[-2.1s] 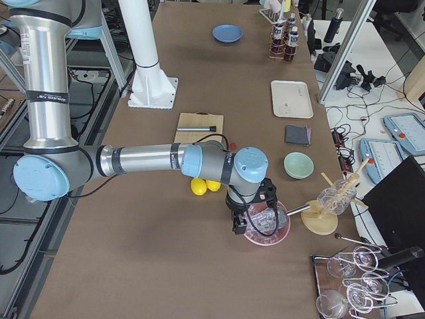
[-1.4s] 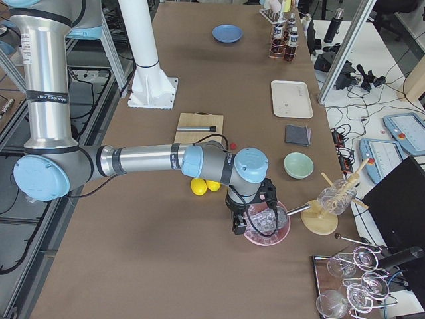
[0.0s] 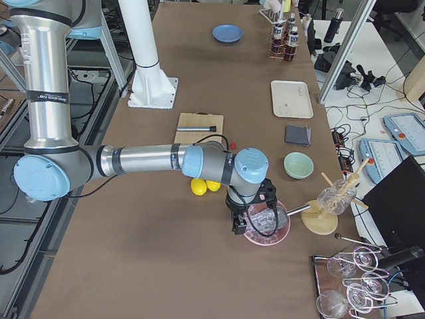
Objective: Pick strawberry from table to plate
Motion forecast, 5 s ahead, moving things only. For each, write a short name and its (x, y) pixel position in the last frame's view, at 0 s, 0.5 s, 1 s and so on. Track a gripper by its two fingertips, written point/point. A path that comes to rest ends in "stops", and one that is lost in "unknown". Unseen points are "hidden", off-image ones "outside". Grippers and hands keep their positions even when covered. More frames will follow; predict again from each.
robot's left gripper: outside outside outside outside outside outside/(231, 4) (232, 11)/(232, 16) (231, 18)/(232, 23) (231, 25)/(231, 29) (231, 27)/(231, 30) (231, 29)/(231, 31)
robot's right gripper: (230, 205)/(235, 229) (228, 205)/(234, 230) (228, 205)/(234, 230) (228, 205)/(234, 229) (228, 204)/(233, 228) (228, 200)/(233, 224) (228, 199)/(234, 223) stops

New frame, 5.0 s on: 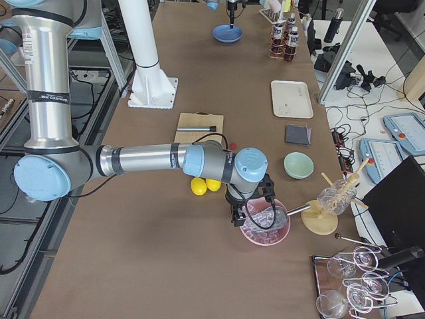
blue plate: (227, 33) (230, 34) (232, 36) (233, 41) (233, 46) (231, 65) (228, 78) (226, 81) (225, 83) (223, 86) (223, 89)
red strawberry: (233, 146) (233, 146) (233, 146) hidden hidden hidden (233, 146) (233, 146) (233, 146) (234, 141) (237, 122)
robot's left gripper: (231, 29)/(231, 31) (230, 30)/(230, 31) (231, 31)/(231, 31) (231, 30)/(231, 30) (229, 40)/(229, 41) (227, 60)/(227, 60) (220, 71)/(221, 71) (219, 73)/(219, 73) (218, 75)/(218, 75) (216, 78)/(216, 78) (216, 81)/(216, 82)
robot's right gripper: (229, 197)/(234, 220) (229, 196)/(234, 220) (231, 191)/(237, 215) (242, 172)/(246, 193) (243, 153)/(246, 172) (242, 143)/(244, 160) (237, 138)/(240, 153) (233, 139)/(236, 152) (233, 142)/(235, 150) (234, 141)/(235, 146) (241, 127)/(241, 132)

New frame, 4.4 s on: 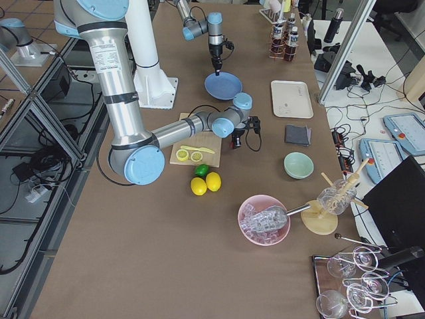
red strawberry: (233, 146) (236, 126) (240, 107) hidden hidden (221, 93) stops
robot's left gripper: (216, 77)/(217, 77) (216, 81)/(216, 81) (215, 79)/(218, 81) (227, 66)/(230, 69) (234, 49)/(236, 53) (237, 43)/(238, 46) (236, 41)/(237, 45) (237, 38)/(238, 42) (240, 20)/(239, 25) (240, 0)/(238, 5) outside
robot's right gripper: (233, 142)/(234, 147) (239, 131)/(240, 136) (243, 106)/(244, 111) (235, 89)/(234, 94) (225, 87)/(225, 92) (223, 91)/(223, 95) (222, 91)/(222, 96) (229, 85)/(228, 96) (247, 106)/(248, 121) (254, 158)/(260, 177) (247, 199)/(254, 223)

